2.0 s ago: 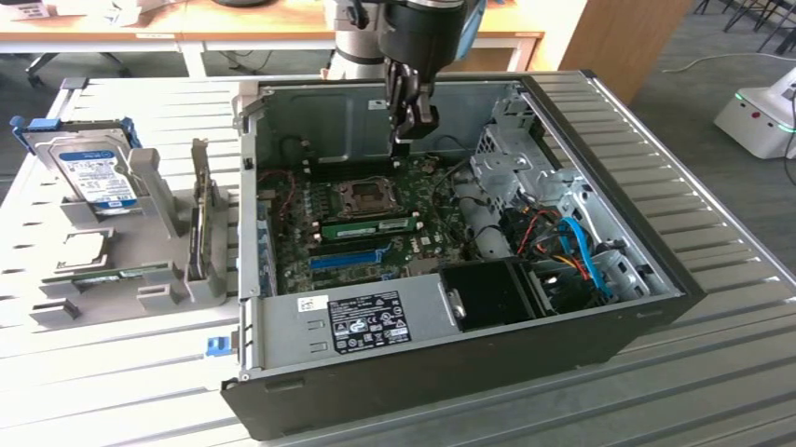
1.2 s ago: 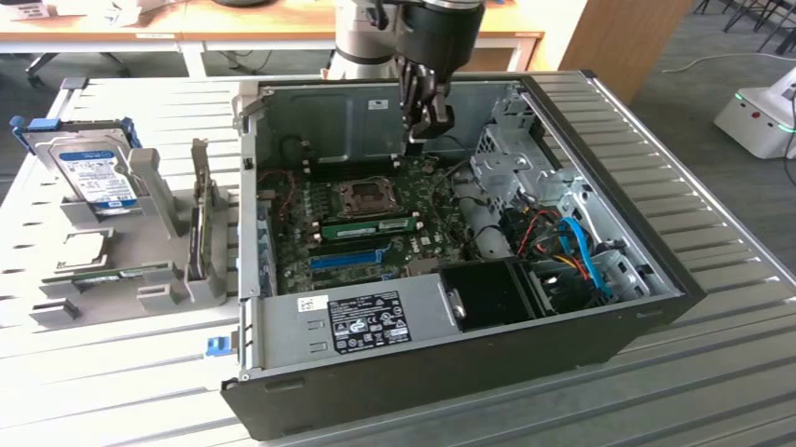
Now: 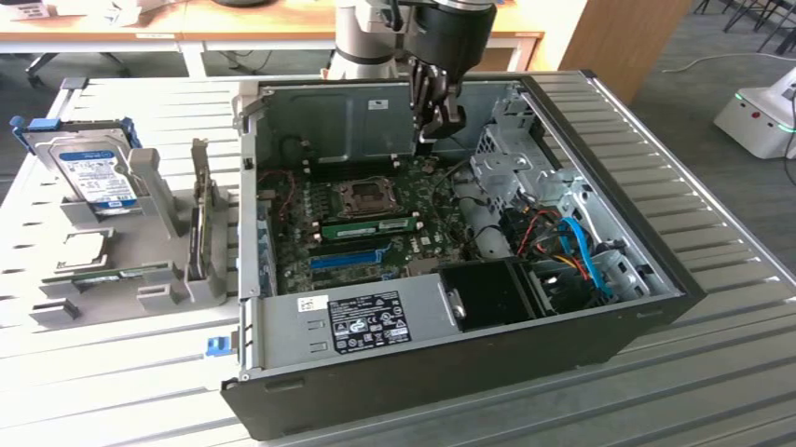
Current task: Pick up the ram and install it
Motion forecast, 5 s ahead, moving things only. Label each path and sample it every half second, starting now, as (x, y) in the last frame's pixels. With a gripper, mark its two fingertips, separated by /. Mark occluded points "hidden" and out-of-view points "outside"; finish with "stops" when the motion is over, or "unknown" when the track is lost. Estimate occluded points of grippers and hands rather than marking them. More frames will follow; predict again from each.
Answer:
black robot gripper: (414, 155)/(418, 150) (413, 158)/(417, 153) (413, 161)/(416, 156) (412, 164)/(416, 159) (412, 167)/(415, 162) (412, 171)/(415, 166) (411, 175)/(415, 170) (411, 179)/(414, 174) (410, 183)/(414, 178) (409, 187)/(413, 182) (408, 190)/(412, 185)

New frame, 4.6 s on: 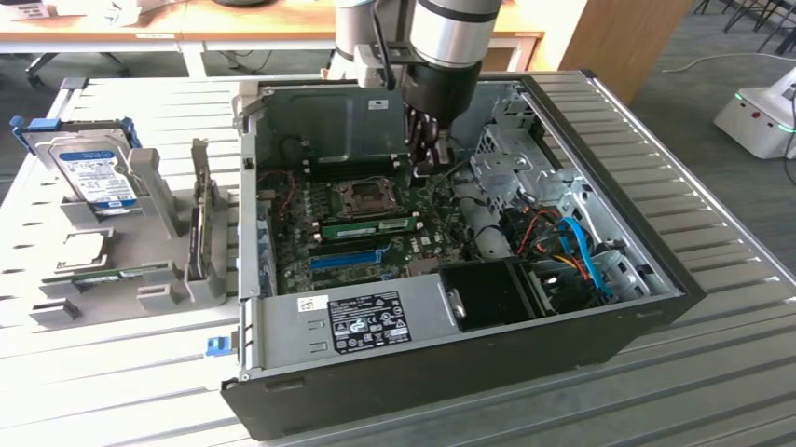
black robot gripper: (409, 187)/(413, 183) (408, 191)/(412, 186) (407, 194)/(411, 189) (406, 197)/(410, 192) (405, 200)/(409, 195) (405, 203)/(409, 198) (405, 206)/(409, 201) (405, 209)/(409, 204) (406, 212)/(409, 207) stops

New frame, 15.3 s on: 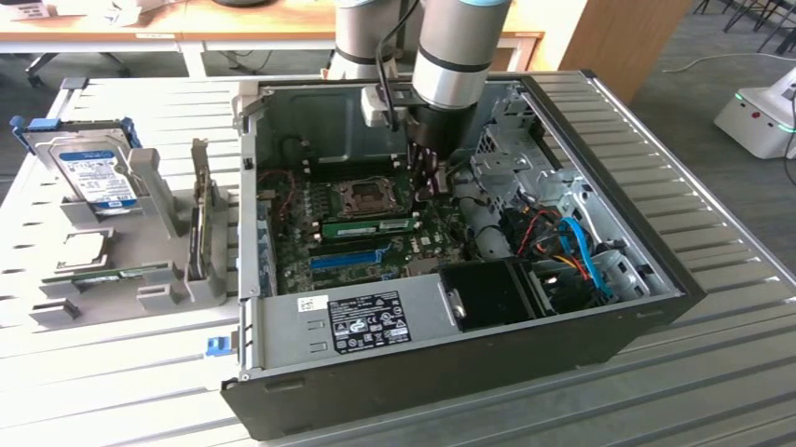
black robot gripper: (414, 211)/(418, 206) (414, 211)/(418, 206) (413, 211)/(417, 206) (412, 211)/(415, 206) (408, 211)/(412, 206) (404, 211)/(408, 206) (400, 212)/(404, 207) (394, 213)/(397, 208) (386, 214)/(389, 209) (379, 215)/(383, 210) (372, 216)/(376, 211)

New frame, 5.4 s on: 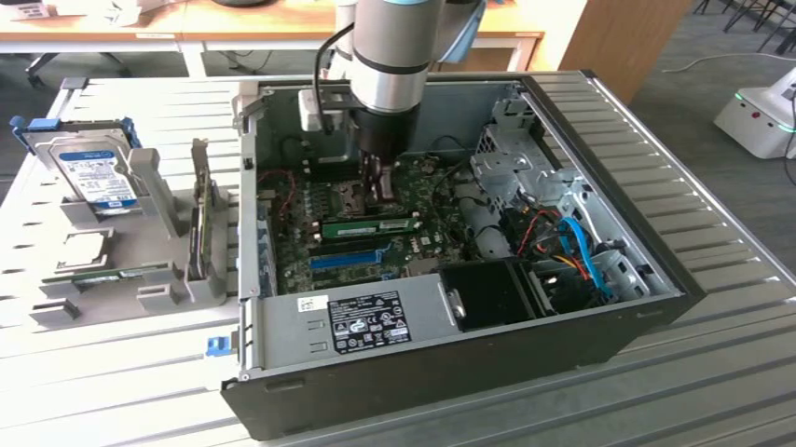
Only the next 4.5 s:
black robot gripper: (366, 217)/(369, 212) (360, 218)/(364, 213) (355, 219)/(359, 214) (350, 219)/(354, 214) stops

